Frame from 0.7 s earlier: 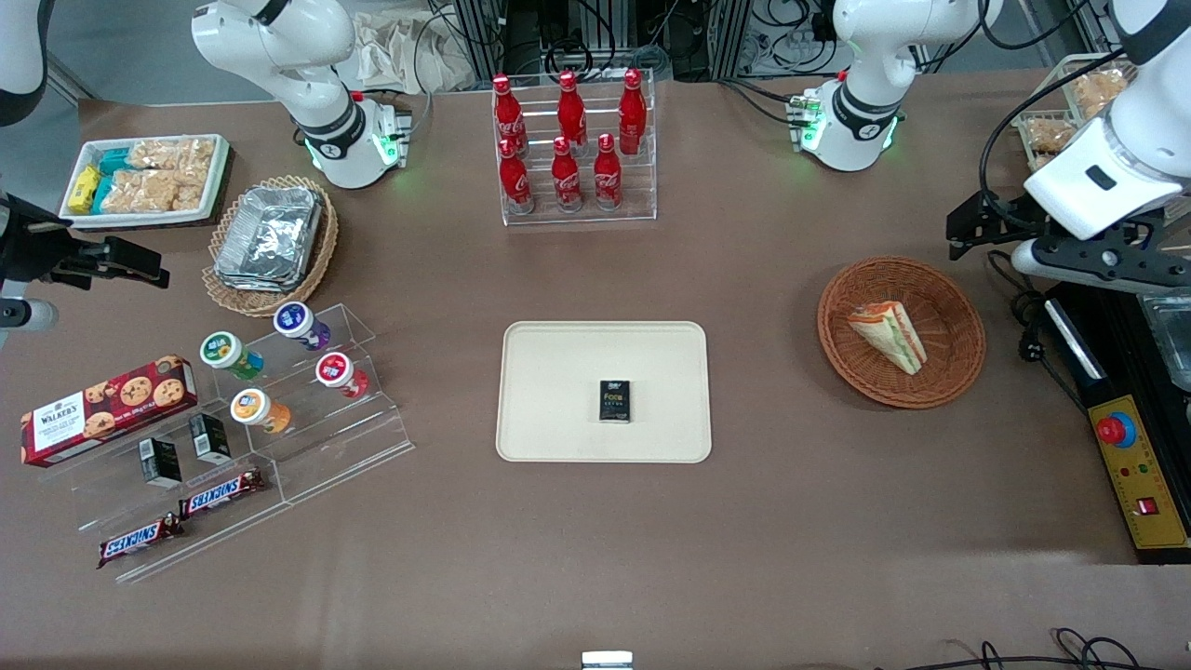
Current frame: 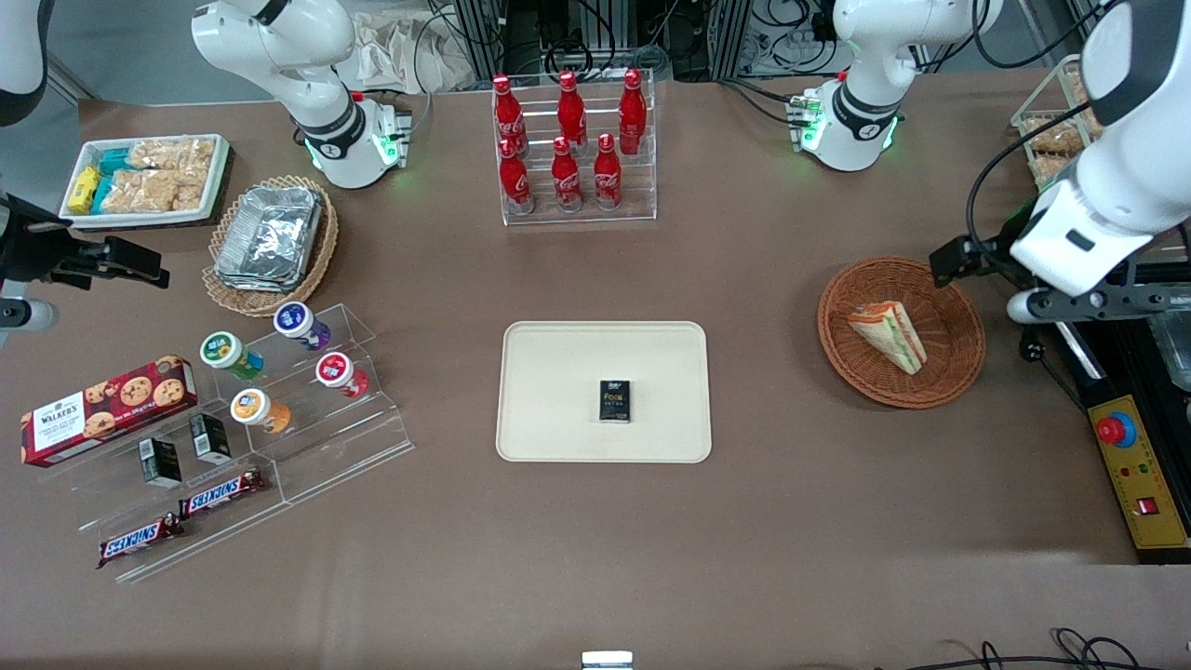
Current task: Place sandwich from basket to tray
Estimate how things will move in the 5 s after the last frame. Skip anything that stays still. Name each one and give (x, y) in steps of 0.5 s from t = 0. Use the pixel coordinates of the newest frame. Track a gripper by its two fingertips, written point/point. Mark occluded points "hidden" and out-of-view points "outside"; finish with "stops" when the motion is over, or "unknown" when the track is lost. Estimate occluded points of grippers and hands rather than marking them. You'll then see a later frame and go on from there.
triangular sandwich: (891, 335) (891, 335) (891, 335) (891, 335) (911, 332) (935, 328) (930, 312) (820, 327) (723, 361) (690, 387) (684, 391)
gripper: (937, 281)/(1010, 277) (896, 317)/(946, 291) (901, 324)/(939, 294) (873, 337)/(904, 306) (875, 334)/(889, 321) (914, 319)/(924, 313) (943, 282)/(955, 278) (801, 293)/(814, 292) (705, 327)/(716, 326) (675, 354)/(685, 355) (679, 366)/(688, 367)

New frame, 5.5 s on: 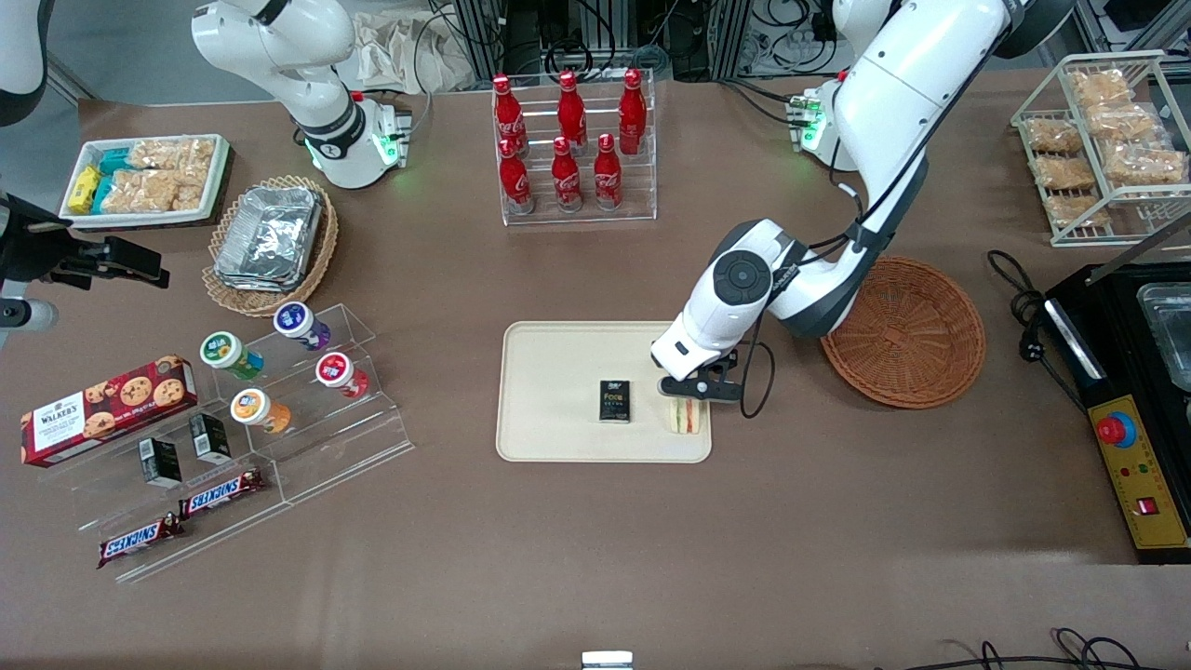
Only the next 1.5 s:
gripper: (671, 368)/(696, 371) (670, 382)/(722, 382) (772, 353)/(838, 345) (952, 299)/(1029, 308)

